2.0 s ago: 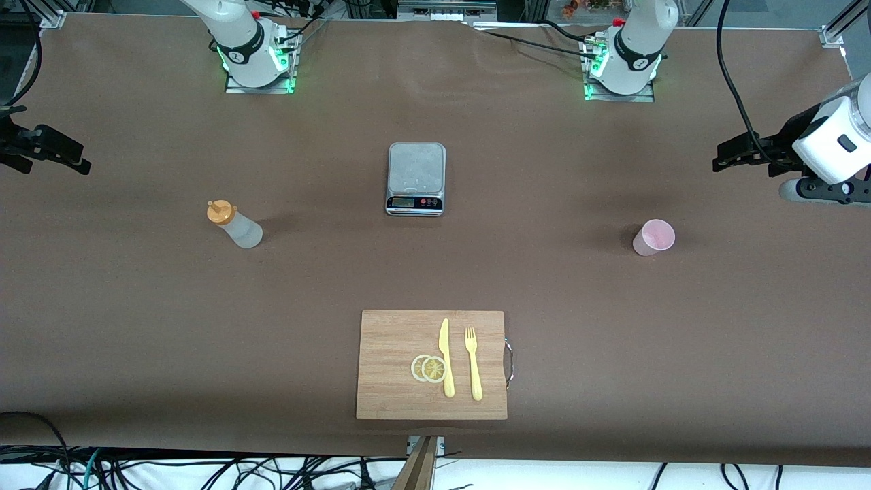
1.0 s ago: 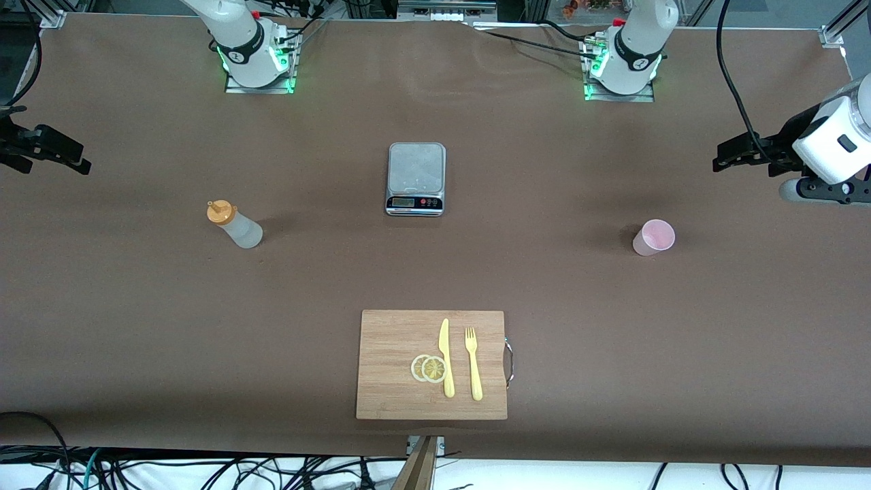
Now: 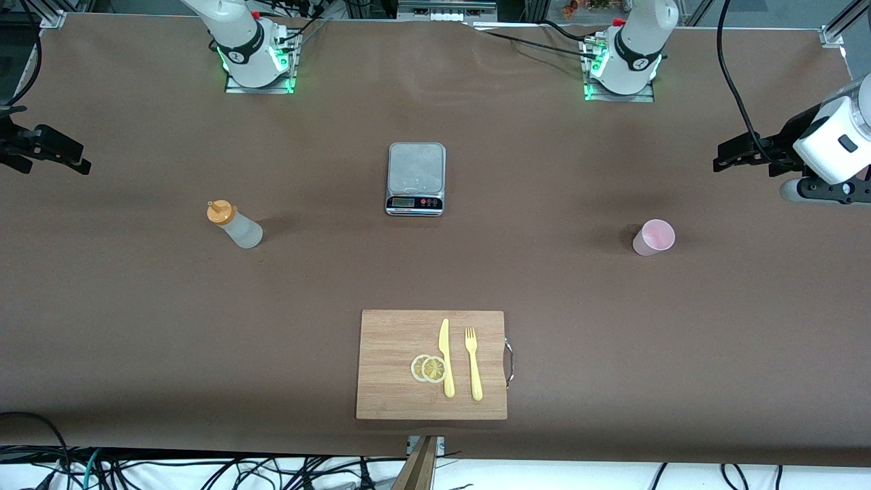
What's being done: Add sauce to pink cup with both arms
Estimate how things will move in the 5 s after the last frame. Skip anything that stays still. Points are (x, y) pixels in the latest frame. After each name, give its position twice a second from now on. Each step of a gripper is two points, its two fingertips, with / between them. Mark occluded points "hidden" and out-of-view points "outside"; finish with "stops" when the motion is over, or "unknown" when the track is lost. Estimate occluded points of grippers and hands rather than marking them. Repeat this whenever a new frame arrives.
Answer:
robot's left gripper: (717, 166)/(768, 170) (717, 166)/(768, 170) (717, 166)/(768, 170) (718, 167)/(769, 172) (739, 186)/(785, 192) (716, 234)/(758, 238) (682, 244)/(722, 248) (667, 244)/(705, 249) (661, 241)/(697, 245) (664, 241)/(683, 243) (669, 243)/(671, 243)

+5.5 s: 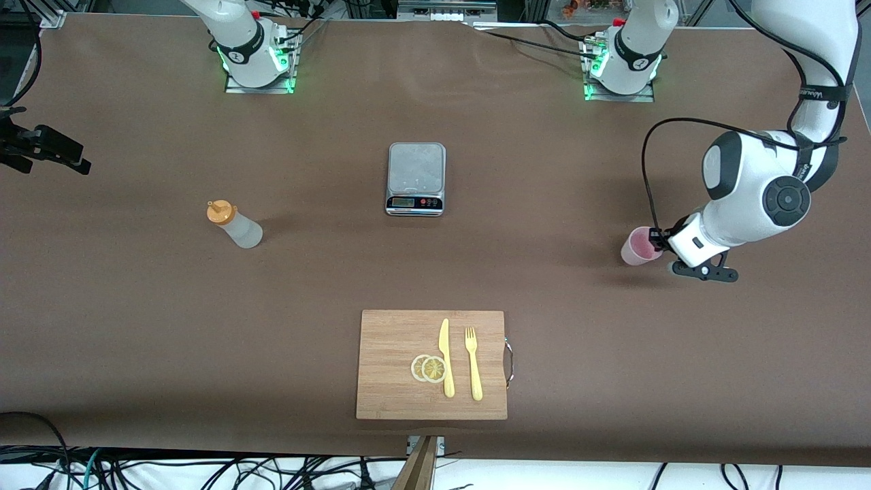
pink cup: (641, 245) (561, 217) (481, 188) (438, 171) hidden hidden (419, 169) stops
robot's left gripper: (656, 247)/(658, 247) (574, 235)/(575, 235) (493, 192)/(494, 193) (449, 174)/(451, 174) (436, 168)/(437, 169) (428, 168)/(436, 169) (413, 155)/(446, 163) (466, 156)/(512, 161) (631, 172)/(683, 171) (708, 159)/(764, 162) (733, 158)/(789, 163)
robot's right gripper: (31, 168)/(85, 170) (31, 168)/(85, 170) (31, 168)/(85, 170) (31, 168)/(85, 170) (31, 168)/(85, 170) (31, 168)/(85, 170) (33, 168)/(87, 169) (41, 173)/(94, 171) (79, 205)/(119, 177) (111, 220)/(123, 181) (166, 220)/(160, 181)

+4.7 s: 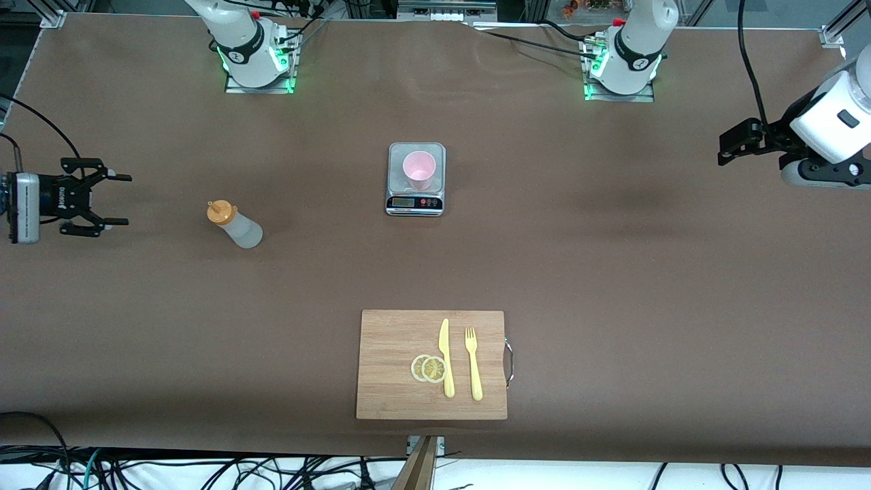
sauce bottle with orange cap: (237, 225) (237, 225) (237, 225) (237, 225) (237, 225) (237, 225) (239, 229) (240, 233) (258, 222) (297, 204) hidden
robot's right gripper: (129, 220)/(132, 180) (182, 221)/(175, 184) (210, 232)/(204, 196) (225, 245)/(220, 209) (242, 247)/(236, 212) (256, 245)/(248, 210) (264, 237)/(259, 215) (264, 235)/(260, 221) (269, 222)/(264, 211) (304, 204)/(299, 193) (332, 186)/(330, 175)

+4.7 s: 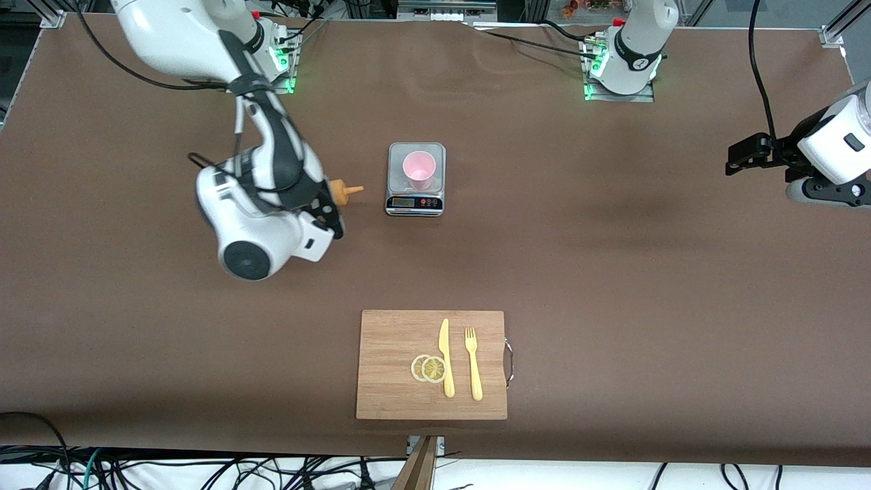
sauce bottle with orange cap: (314, 197) hidden (353, 167) (358, 163) (357, 164) (350, 172) (342, 200) (288, 221) (240, 221) (229, 217) (233, 218)
robot's right gripper: (313, 198)/(309, 187) (341, 181)/(340, 169) (349, 173)/(348, 162) (352, 169)/(351, 158) (353, 171)/(352, 159) (347, 179)/(347, 167) (336, 199)/(335, 188) (298, 224)/(295, 212) (255, 222)/(251, 211) stops

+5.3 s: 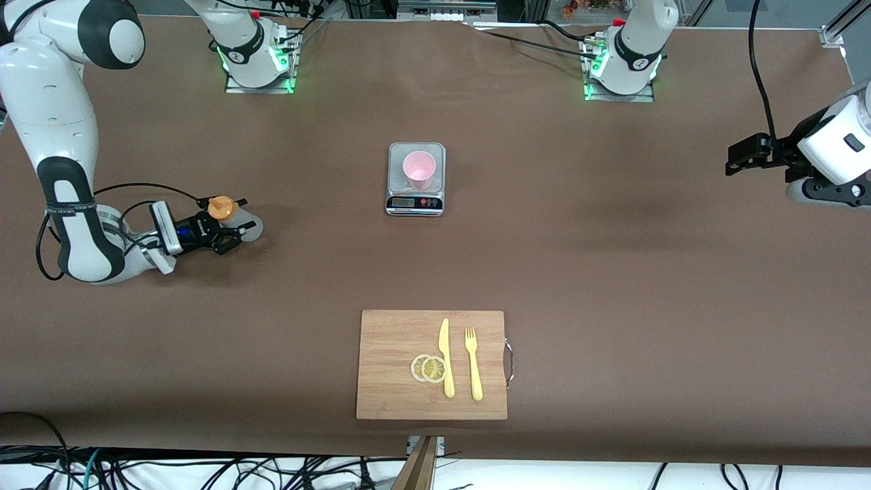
robot's right gripper: (254, 221)/(247, 202) (240, 230)/(228, 197) (205, 232)/(194, 199) (188, 241)/(173, 205) (176, 238)/(161, 200) (146, 237)/(148, 195) (135, 204)/(161, 167) (131, 181)/(178, 163) (106, 165)/(157, 168) (55, 151)/(105, 158) (48, 153)/(99, 160)

